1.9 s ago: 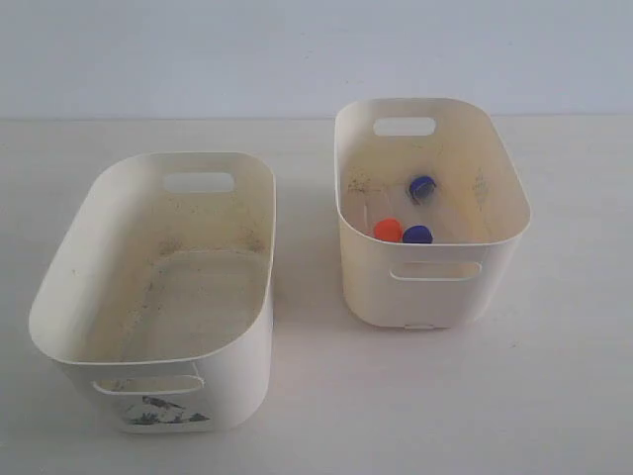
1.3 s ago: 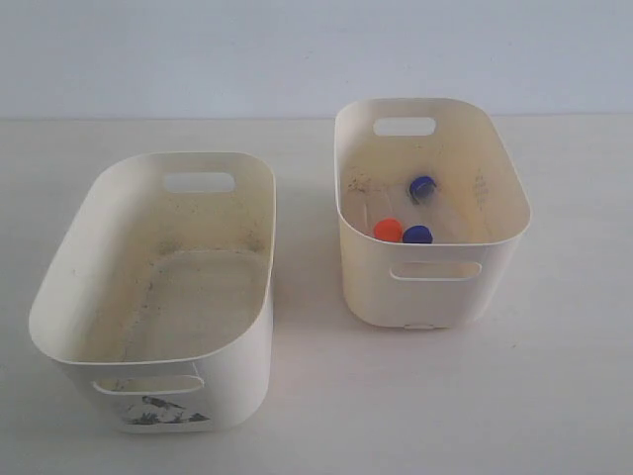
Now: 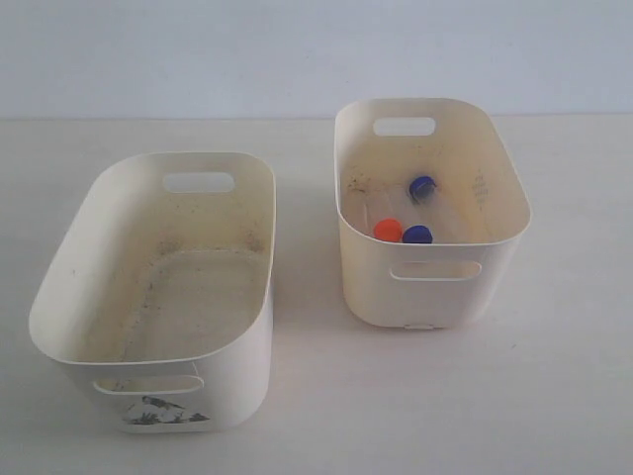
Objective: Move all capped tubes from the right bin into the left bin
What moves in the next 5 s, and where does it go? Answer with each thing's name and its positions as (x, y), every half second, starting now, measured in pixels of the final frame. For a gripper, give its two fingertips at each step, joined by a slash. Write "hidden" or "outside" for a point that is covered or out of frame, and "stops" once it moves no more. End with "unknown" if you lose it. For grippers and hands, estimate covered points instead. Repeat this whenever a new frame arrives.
robot's right gripper: outside outside outside (601, 77)/(602, 77) (434, 62)/(434, 62) (390, 148)/(390, 148) (397, 196)/(398, 196) (390, 231)/(390, 231) (396, 234)/(396, 234) (384, 251)/(418, 247) (392, 254)/(425, 248)

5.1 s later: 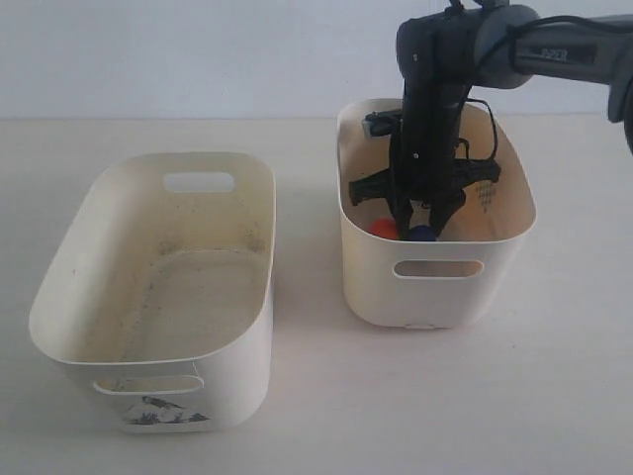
clear tube with blue cap: (417, 216) (416, 209) (405, 120) hidden hidden hidden hidden hidden hidden hidden hidden
robot's right gripper: (392, 260)/(425, 254) (390, 252)/(421, 246) (369, 158)/(404, 157) (164, 228)/(208, 215) (216, 236)/(217, 235) (359, 155)/(360, 155) (399, 214)/(400, 214) (409, 241)/(409, 241) (395, 258)/(395, 258) (385, 244)/(385, 244) (364, 241)/(394, 240)

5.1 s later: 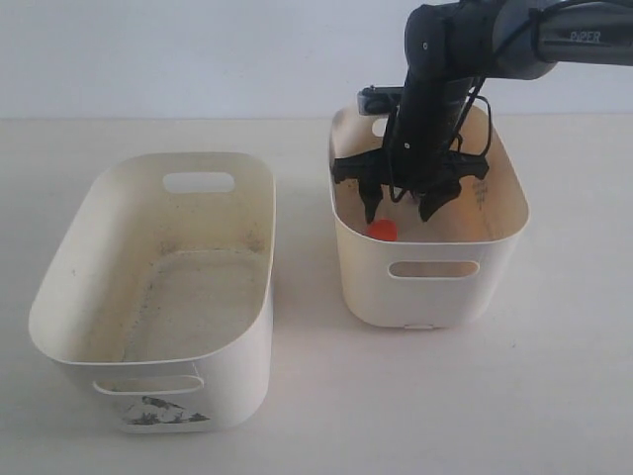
clear tube with orange cap: (380, 213) (380, 213) (396, 213) (396, 188) (321, 135) (236, 240) (217, 309) stops
robot's right gripper: (351, 240)/(403, 237) (350, 220)/(387, 220) (353, 249)/(388, 249) (360, 218)/(387, 218) (302, 148)/(335, 147) (142, 240)/(195, 226) (359, 136)/(361, 136) (396, 227)/(397, 227) (393, 254)/(394, 254) (379, 254)/(381, 254) (369, 242)/(371, 242)

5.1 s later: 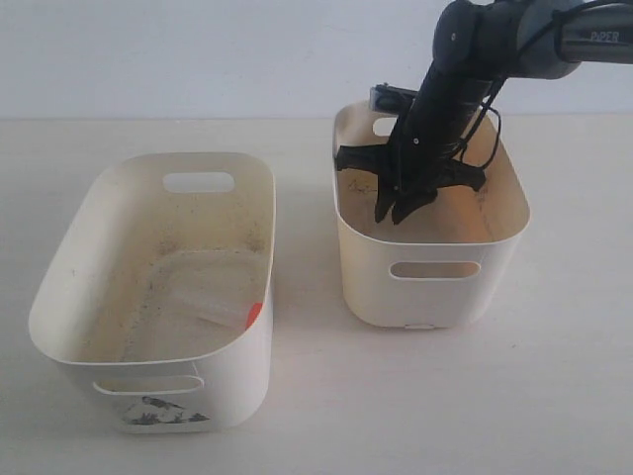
clear tube with orange cap: hidden hidden (382, 219) (381, 221) (388, 202) (389, 164) (333, 110) (183, 248) (175, 355) stops
robot's right gripper: (361, 239)/(377, 241) (332, 221)/(390, 231) (327, 239)/(383, 252) (337, 247)/(375, 255) (350, 256)/(376, 260) (366, 176)/(395, 178) (276, 125)/(307, 131) (146, 225)/(166, 221) (373, 166)/(374, 166) (429, 158)/(430, 158) (402, 218)/(402, 218)

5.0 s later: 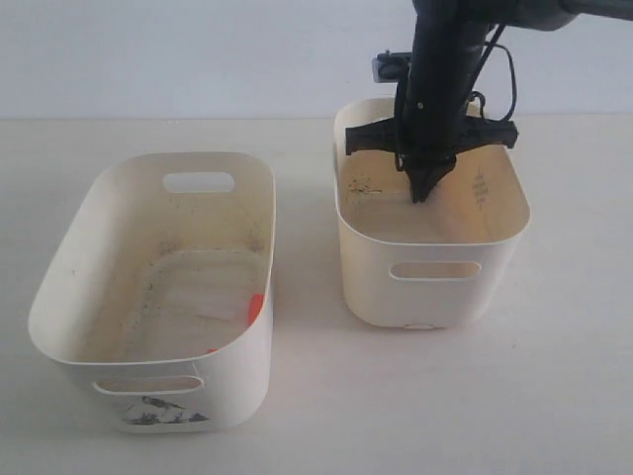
robot's right gripper: (402, 218)/(402, 218) (407, 243)/(408, 243) (434, 227)/(434, 227) (426, 187)/(426, 187) (376, 196)/(376, 196) (380, 199)/(380, 199) (382, 228)/(382, 228) (394, 251)/(394, 251) (385, 251)/(415, 248) (372, 232)/(421, 227) (384, 228)/(433, 218)

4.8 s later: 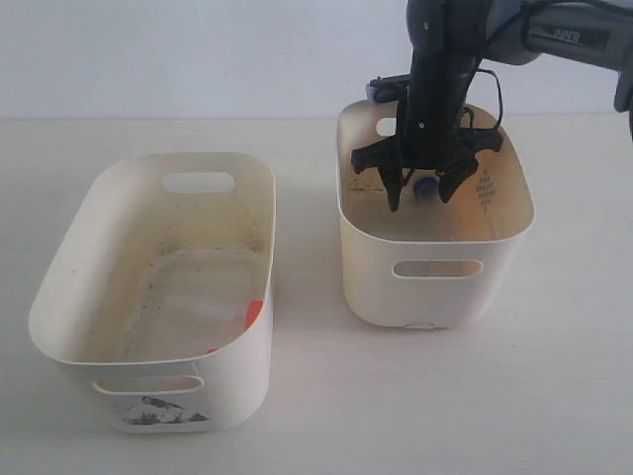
clear tube with orange cap: (216, 308) (216, 308) (216, 308) (216, 308) (216, 308) (216, 308) (216, 308) (216, 308) (216, 308) (217, 293) (224, 262)
clear tube with blue cap: (437, 211) (437, 211) (437, 211) (437, 211) (437, 211) (435, 206) (434, 162) (417, 82) (265, 168) (202, 271) (215, 286)
robot's right gripper: (383, 227)/(432, 219) (385, 235)/(433, 224) (390, 240)/(438, 228) (399, 248)/(448, 234) (420, 268)/(466, 246) (420, 268)/(445, 258) (419, 214)/(447, 209) (377, 88)/(409, 91) (201, 218)/(236, 212) (188, 238)/(194, 237) (217, 228)/(218, 228)

